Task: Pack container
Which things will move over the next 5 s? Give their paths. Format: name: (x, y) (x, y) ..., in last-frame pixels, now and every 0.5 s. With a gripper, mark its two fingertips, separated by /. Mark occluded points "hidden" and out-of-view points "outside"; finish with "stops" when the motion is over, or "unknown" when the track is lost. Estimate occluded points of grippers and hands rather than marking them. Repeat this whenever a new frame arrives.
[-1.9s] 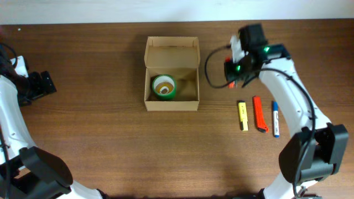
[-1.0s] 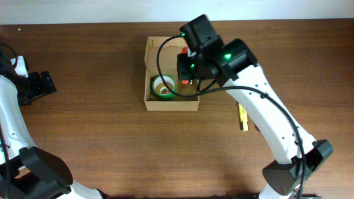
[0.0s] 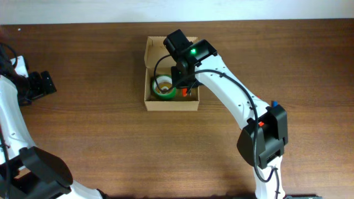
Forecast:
red stapler: (186, 86) (190, 90) (191, 92) (190, 93) stops
robot's right gripper: (184, 83)/(188, 83) (188, 88)/(192, 87) (189, 93)/(193, 92) (190, 95)/(194, 95) (188, 94)/(194, 94) (187, 95)/(196, 94) (185, 94)/(197, 93) (184, 92)/(195, 91) (189, 73)/(194, 72) (270, 66)/(277, 67) (251, 111)/(261, 112)

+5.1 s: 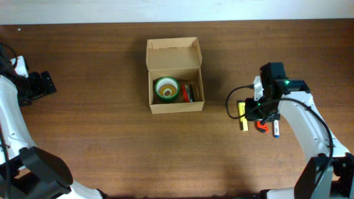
yellow highlighter: (243, 116) (243, 116) (243, 116) (232, 92) (221, 69) (211, 45) (185, 75) (193, 83) (195, 90) (194, 92) (196, 93)
robot's right gripper: (246, 116)/(256, 117) (235, 120)/(248, 119) (237, 118)/(248, 118) (242, 115)/(244, 115) (244, 75)/(245, 75) (205, 49)/(207, 49) (184, 75)/(185, 75) (192, 80)/(193, 80) (195, 87)/(196, 87) (195, 94)/(196, 94) (192, 94)/(198, 94)

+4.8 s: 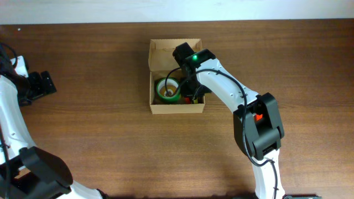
orange utility knife: (260, 114) (260, 114) (260, 114) (260, 114) (260, 114) (260, 114) (261, 114) (261, 114) (255, 80) (238, 70) (214, 77)
robot's right gripper: (195, 94)/(196, 94) (191, 94)/(199, 93) (188, 81)/(193, 80) (232, 55)/(233, 55) (289, 90)/(290, 90) (259, 110)/(274, 110) (254, 114)/(269, 114) (257, 115)/(262, 115) (251, 96)/(252, 96) (217, 43)/(219, 42) (174, 79)/(174, 78)

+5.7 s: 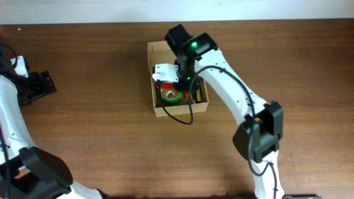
orange utility knife: (180, 86) (182, 97) (180, 101) (180, 103) (180, 106) hidden hidden hidden hidden hidden hidden
robot's right gripper: (179, 88)/(179, 86) (183, 101)/(183, 100) (181, 103)/(181, 101) (181, 107)/(181, 106) (180, 110)/(180, 104) (176, 104)/(176, 96) (167, 80)/(168, 74) (241, 22)/(245, 21) (273, 79)/(282, 79) (275, 106)/(289, 106) (272, 110)/(285, 111)

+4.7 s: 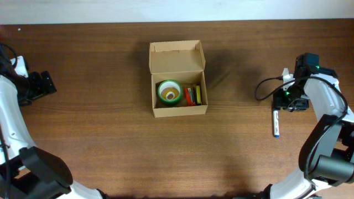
blue and white marker: (275, 119) (275, 119) (272, 116) (262, 93) (242, 45) (215, 65) (188, 85) (177, 99) (176, 105) stops
robot's right gripper: (274, 107)/(288, 108) (268, 118)/(280, 119) (273, 120)/(273, 120) (265, 93)/(265, 93) (225, 43)/(225, 43) (183, 76)/(183, 75) (178, 89)/(178, 89) (176, 98)/(176, 98) (180, 108)/(180, 108) (180, 111)/(179, 104) (183, 107)/(183, 99)

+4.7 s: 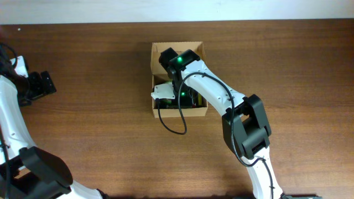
robot's left gripper: (24, 103)/(53, 89) (24, 103)/(53, 89) (24, 103)/(53, 89) (24, 103)/(53, 89) (48, 67)/(60, 60) (111, 37)/(112, 36) (137, 55)/(137, 55) (144, 61)/(144, 61) (154, 64)/(154, 64) (158, 63)/(158, 63) (158, 48)/(158, 48)
robot's right gripper: (180, 110)/(179, 103) (185, 100)/(186, 91) (183, 63)/(185, 60) (248, 19)/(248, 19) (291, 27)/(291, 27) (255, 49)/(255, 49) (230, 55)/(230, 55) (221, 57)/(221, 57) (213, 60)/(213, 60) (200, 59)/(200, 59) (199, 57)/(199, 57)

